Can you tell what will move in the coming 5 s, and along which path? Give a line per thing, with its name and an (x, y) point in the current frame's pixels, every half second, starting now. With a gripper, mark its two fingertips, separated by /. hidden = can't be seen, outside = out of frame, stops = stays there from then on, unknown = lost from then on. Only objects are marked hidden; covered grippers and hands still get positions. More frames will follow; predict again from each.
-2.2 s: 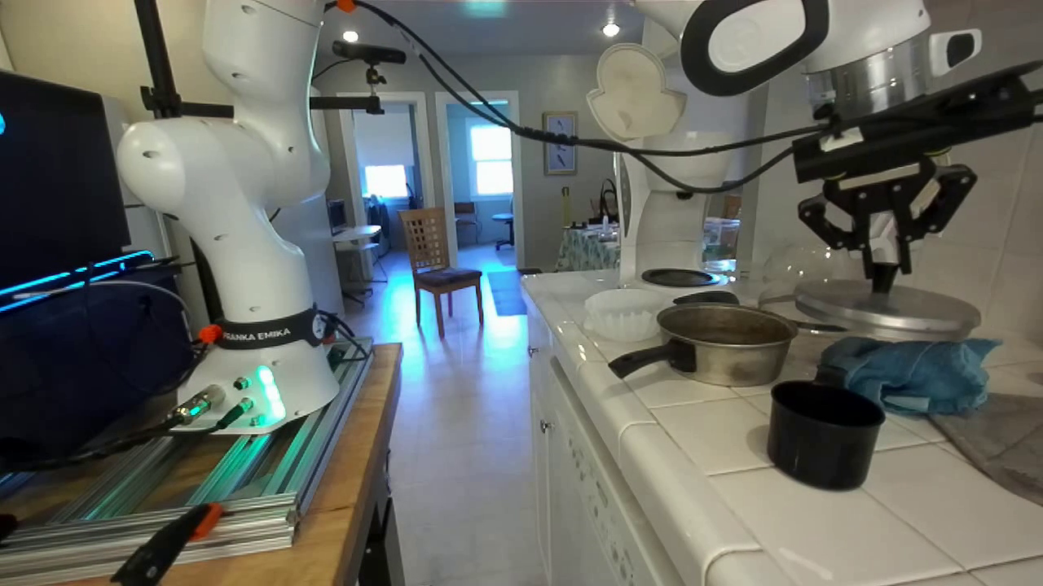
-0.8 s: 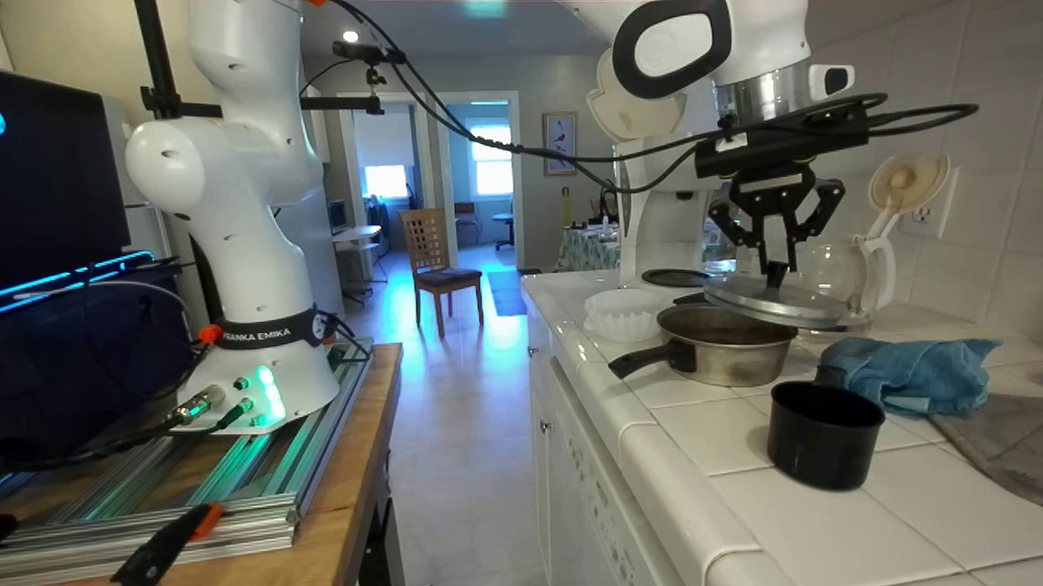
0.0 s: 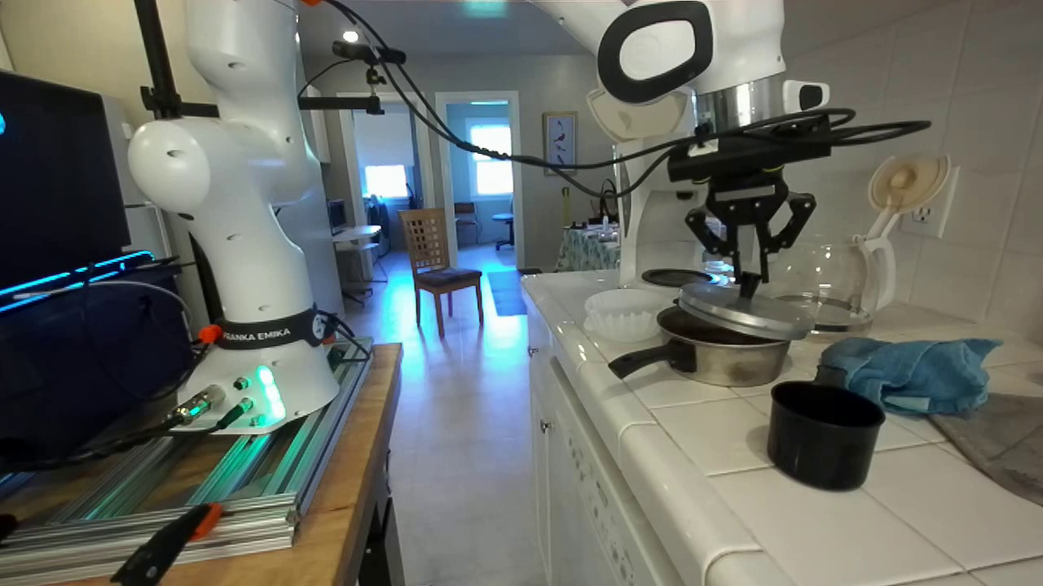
gripper: (763, 281)/(741, 282) (757, 280)/(735, 282) (758, 282)/(736, 283) (763, 285)/(741, 287) (760, 282)/(738, 285) (749, 279)/(728, 281) (747, 281)/(725, 283) (760, 286)/(719, 290) (778, 282)/(711, 288) (793, 272)/(712, 280) (790, 263)/(711, 272)

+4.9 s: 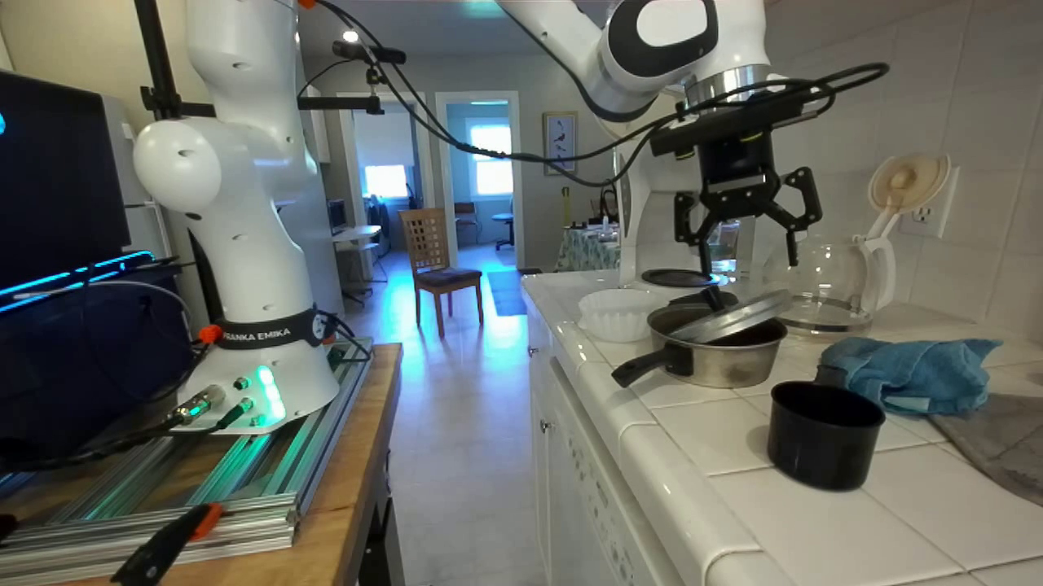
gripper: (792, 265)/(712, 273) (790, 254)/(712, 264) (787, 255)/(714, 262) (776, 253)/(712, 261) (754, 271)/(698, 276) (747, 299)/(709, 300) (751, 298)/(703, 300) (738, 303)/(720, 303) (733, 304)/(729, 304) (746, 301)/(710, 302) (736, 302)/(683, 302)

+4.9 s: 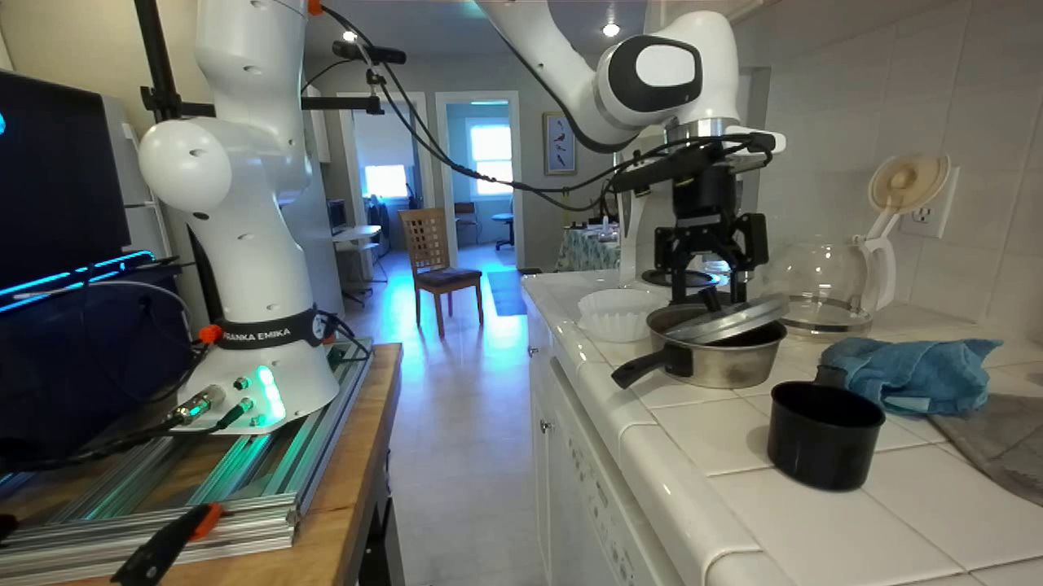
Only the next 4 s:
gripper: (739, 300)/(683, 300) (723, 308)/(697, 307) (723, 307)/(707, 306) (725, 298)/(709, 298) (723, 296)/(707, 294) (717, 299)/(701, 296) (708, 304)/(693, 301) (737, 298)/(696, 291) (753, 272)/(700, 257)

